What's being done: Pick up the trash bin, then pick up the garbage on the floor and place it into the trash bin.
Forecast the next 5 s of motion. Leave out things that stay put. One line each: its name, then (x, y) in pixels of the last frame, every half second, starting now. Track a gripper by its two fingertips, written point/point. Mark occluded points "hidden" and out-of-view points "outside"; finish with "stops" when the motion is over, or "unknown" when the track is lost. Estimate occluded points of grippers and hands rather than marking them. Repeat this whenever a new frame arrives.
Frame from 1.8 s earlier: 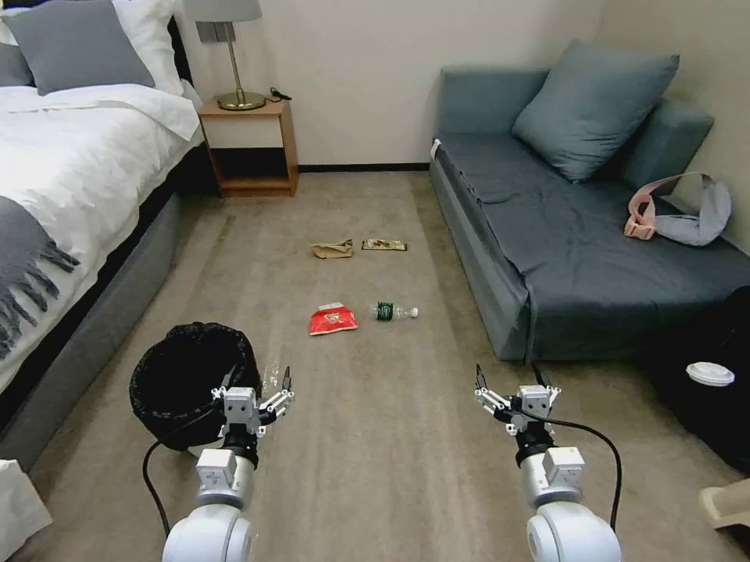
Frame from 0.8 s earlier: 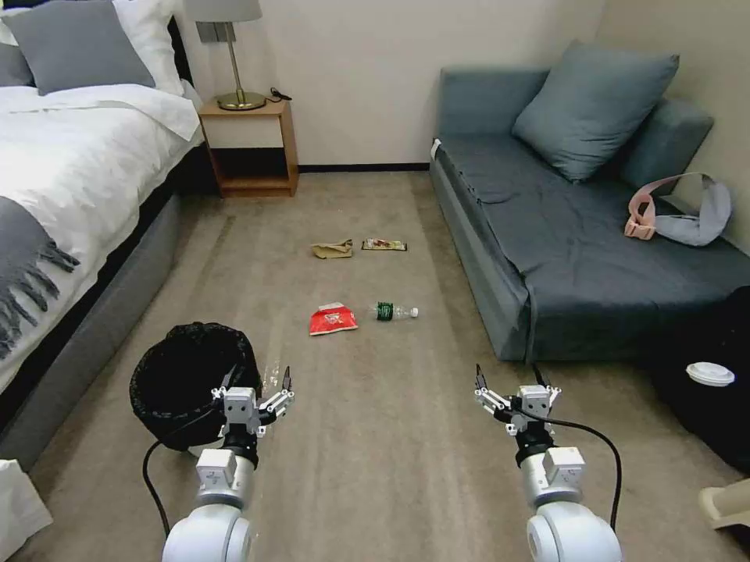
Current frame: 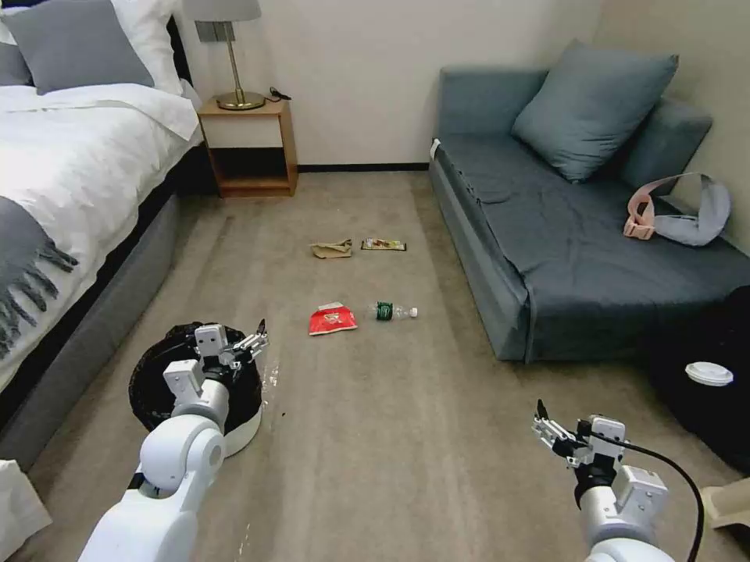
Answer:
robot's left gripper: (216, 331)/(264, 325) (215, 337)/(263, 331) (175, 329)/(227, 322) (94, 342)/(150, 327) (97, 367)/(150, 352) (115, 377)/(164, 362) (123, 382)/(167, 369) (143, 383)/(161, 378) (149, 379)/(158, 376) (149, 369)/(153, 368) (134, 354)/(138, 353)
robot's right gripper: (602, 420)/(541, 405) (594, 417)/(534, 403) (586, 414)/(528, 401) (566, 413)/(511, 403) (558, 415)/(505, 405) (552, 417)/(500, 408) stops

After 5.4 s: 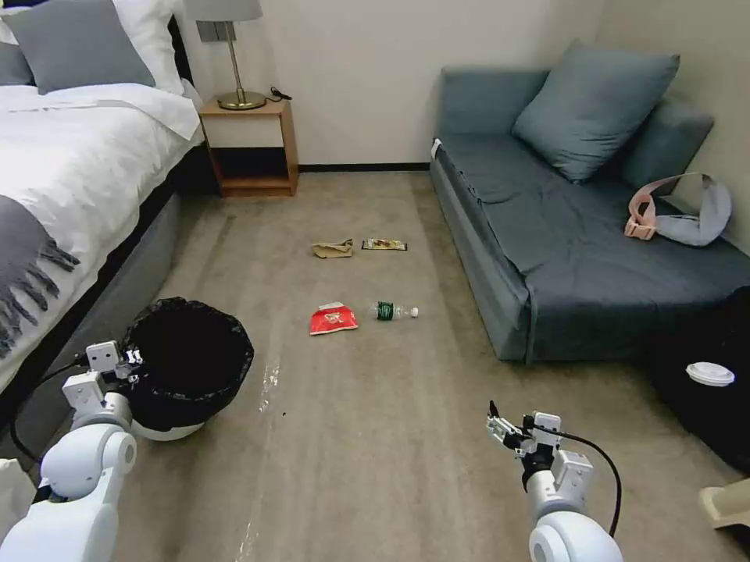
white trash bin with black liner: (186, 366) (187, 369) (195, 375) (202, 377) (197, 376) (197, 377) (196, 379) stops
red snack bag: (333, 320) (333, 320) (333, 320) (333, 320) (333, 320) (332, 323) (330, 341) (328, 359) (326, 377) (324, 395) (322, 413)
clear plastic bottle with green label: (393, 311) (393, 311) (393, 311) (393, 311) (393, 311) (393, 315) (393, 332) (394, 348) (395, 365) (396, 382) (397, 399)
robot's left gripper: (128, 343)/(132, 342) (129, 345)/(133, 344) (141, 348)/(145, 347) (143, 351)/(147, 351) (142, 350)/(145, 350) (140, 352)/(144, 352) (139, 352)/(142, 352) (137, 354)/(141, 353) (137, 354)/(141, 353) (139, 357)/(143, 356) (140, 359)/(144, 359)
robot's right gripper: (543, 416)/(492, 405) (535, 416)/(485, 406) (532, 416)/(482, 407) (527, 418)/(477, 410) (525, 418)/(476, 411) (523, 420)/(474, 413) (520, 421)/(471, 414) (518, 422)/(469, 416) (514, 422)/(466, 416) (511, 425)/(463, 420) (506, 428)/(458, 422)

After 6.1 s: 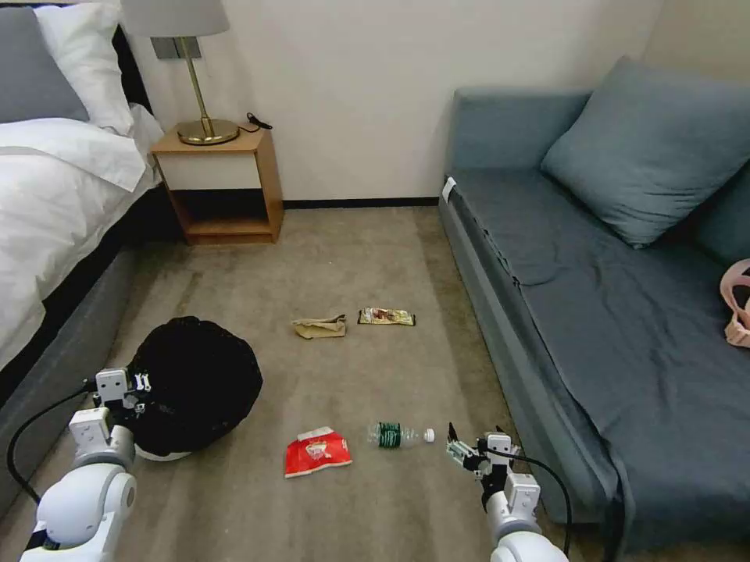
white trash bin with black liner: (192, 386) (184, 388) (172, 388) (162, 396) (151, 405) (147, 405) (149, 411) (150, 413) (148, 414) (153, 420) (156, 412)
red snack bag: (318, 452) (315, 471) (314, 478) (314, 478) (314, 478) (314, 478) (312, 476) (311, 471) (312, 452) (309, 397) (238, 385)
clear plastic bottle with green label: (398, 436) (399, 453) stops
robot's left gripper: (138, 362)/(141, 362) (134, 361)/(138, 360) (113, 369)/(117, 368) (97, 394)/(101, 393) (84, 398)/(88, 397) (79, 394)/(83, 393) (81, 400)/(85, 399) (76, 403)/(80, 401) (85, 407)/(89, 406) (85, 416)/(89, 415) (82, 408)/(86, 407)
robot's right gripper: (500, 430)/(453, 426) (492, 421)/(447, 422) (457, 384)/(418, 391) (392, 384)/(358, 401) (346, 424)/(314, 450) (340, 447)/(310, 478) (342, 458)/(315, 488) (334, 468)/(322, 482) (335, 467)/(334, 468) (331, 397)/(330, 398) (292, 323)/(291, 324)

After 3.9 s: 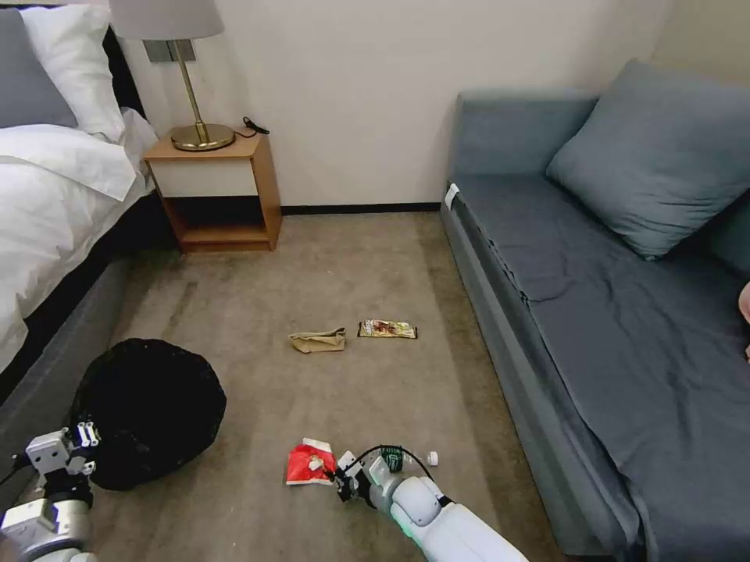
white trash bin with black liner: (148, 412) (152, 419) (156, 414) (159, 406) (175, 408) (190, 409) (202, 410) (199, 408) (195, 400) (194, 393) (194, 390)
red snack bag: (312, 464) (314, 406) (253, 388) (182, 376) (190, 385) (199, 395) (203, 409) (186, 431) (180, 424) (181, 417) (184, 414)
robot's left gripper: (81, 406)/(85, 405) (88, 415)/(92, 414) (80, 410)/(84, 409) (95, 399)/(99, 398) (118, 394)/(122, 393) (133, 397)/(137, 396) (145, 402)/(148, 401) (143, 397)/(146, 396) (133, 389)/(136, 388) (136, 381)/(139, 380) (140, 381)/(144, 380)
robot's right gripper: (333, 471)/(331, 473) (332, 416)/(331, 417) (308, 321)/(307, 322) (206, 384)/(206, 385) (195, 395)/(195, 397) (230, 404)/(229, 405) (236, 399)/(228, 410) (242, 373)/(216, 405) (284, 291)/(249, 316) (357, 311)/(329, 334) (390, 368)/(367, 399)

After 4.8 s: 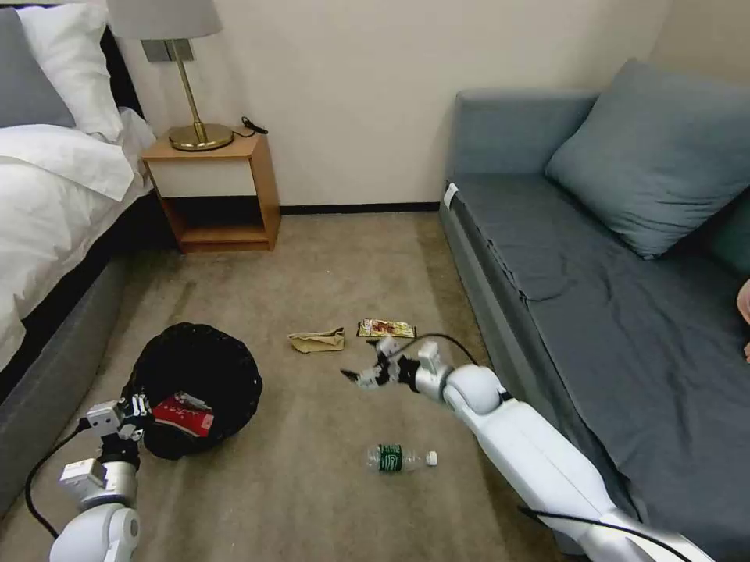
white trash bin with black liner: (192, 390) (196, 390) (198, 394) (199, 398) (196, 398) (190, 398) (184, 400) (180, 402) (179, 404) (182, 405) (185, 407)
red snack bag: (183, 414) (185, 414) (185, 416) (184, 417) (183, 417) (180, 418) (175, 420) (170, 423) stops
clear plastic bottle with green label: (400, 459) (400, 459) (400, 459) (400, 460) (400, 463) (391, 456) (376, 433) (361, 406) (332, 371) (280, 323) (192, 351)
robot's left gripper: (137, 380)/(140, 379) (142, 381)/(145, 380) (143, 388)/(147, 388) (144, 396)/(147, 395) (139, 397)/(143, 396) (134, 394)/(137, 394) (118, 394)/(121, 393) (118, 397)/(122, 396) (118, 396)/(122, 395) (123, 396)/(126, 395) (125, 396)/(128, 396)
robot's right gripper: (369, 342)/(344, 371) (413, 394)/(391, 427) (404, 429)/(382, 465) (404, 444)/(381, 480) (407, 445)/(385, 478) (401, 448)/(387, 469) (380, 433)/(375, 441) (369, 411)/(364, 419) (351, 374)/(347, 383) (286, 320)/(281, 330) (199, 346)/(194, 358)

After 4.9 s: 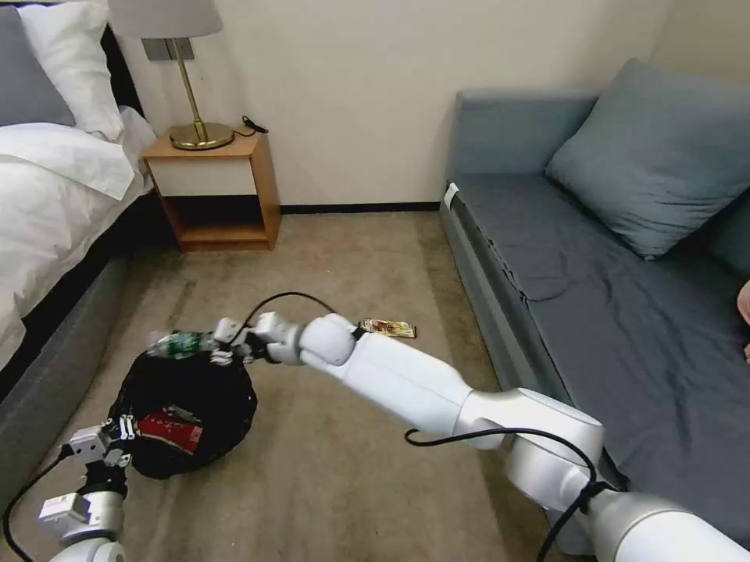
white trash bin with black liner: (184, 407) (187, 406) (189, 406) (191, 405) (189, 404) (181, 400) (176, 398) (177, 396) (179, 393) (178, 390) (184, 389)
red snack bag: (171, 429) (173, 427) (173, 426) (173, 424) (171, 422) (165, 419) (159, 418) (159, 415) (162, 413) (161, 408) (166, 407)
clear plastic bottle with green label: (191, 344) (196, 378) (202, 401) (208, 423) (211, 434) (207, 429) (203, 425) (202, 423) (204, 422) stops
robot's left gripper: (125, 397)/(128, 396) (130, 397)/(133, 396) (139, 402)/(143, 401) (138, 400)/(141, 399) (131, 392)/(134, 391) (115, 387)/(119, 387) (113, 390)/(117, 389) (118, 386)/(122, 385) (118, 382)/(122, 382) (119, 377)/(122, 377) (124, 377)/(128, 376)
robot's right gripper: (205, 341)/(200, 353) (211, 372)/(206, 384) (218, 390)/(213, 403) (223, 380)/(209, 419) (232, 328)/(212, 371) (279, 284)/(249, 313) (337, 265)/(301, 272) (386, 264)/(351, 261) (419, 293)/(384, 289) (431, 330)/(394, 329) (442, 345)/(404, 345)

